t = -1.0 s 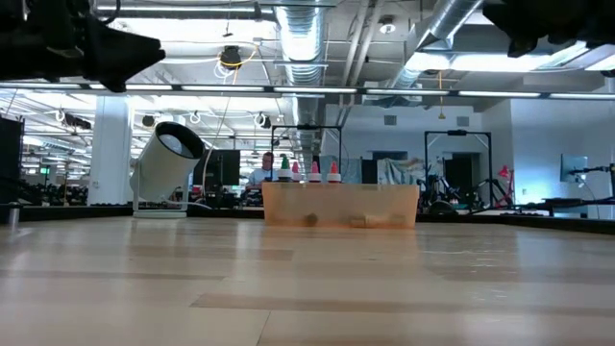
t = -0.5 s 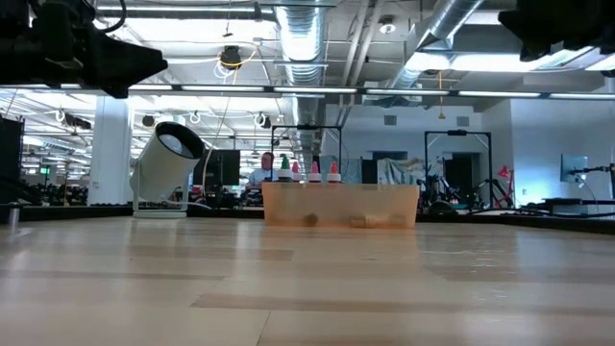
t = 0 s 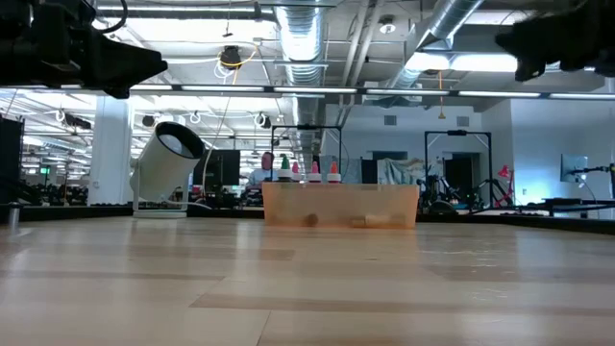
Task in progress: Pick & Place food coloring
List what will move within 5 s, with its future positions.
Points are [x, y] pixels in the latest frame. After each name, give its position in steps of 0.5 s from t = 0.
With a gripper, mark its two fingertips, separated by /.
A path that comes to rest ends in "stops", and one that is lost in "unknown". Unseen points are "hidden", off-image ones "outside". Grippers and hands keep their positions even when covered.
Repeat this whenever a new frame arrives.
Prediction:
robot's left gripper: [167, 66]/[161, 59] [167, 75]/[161, 69] [164, 78]/[156, 73] [166, 85]/[159, 80] stops
robot's right gripper: [515, 23]/[499, 33] [488, 71]/[478, 78] [490, 83]/[480, 89] [489, 85]/[479, 91] [489, 85]/[479, 91] [483, 88]/[475, 94] stops

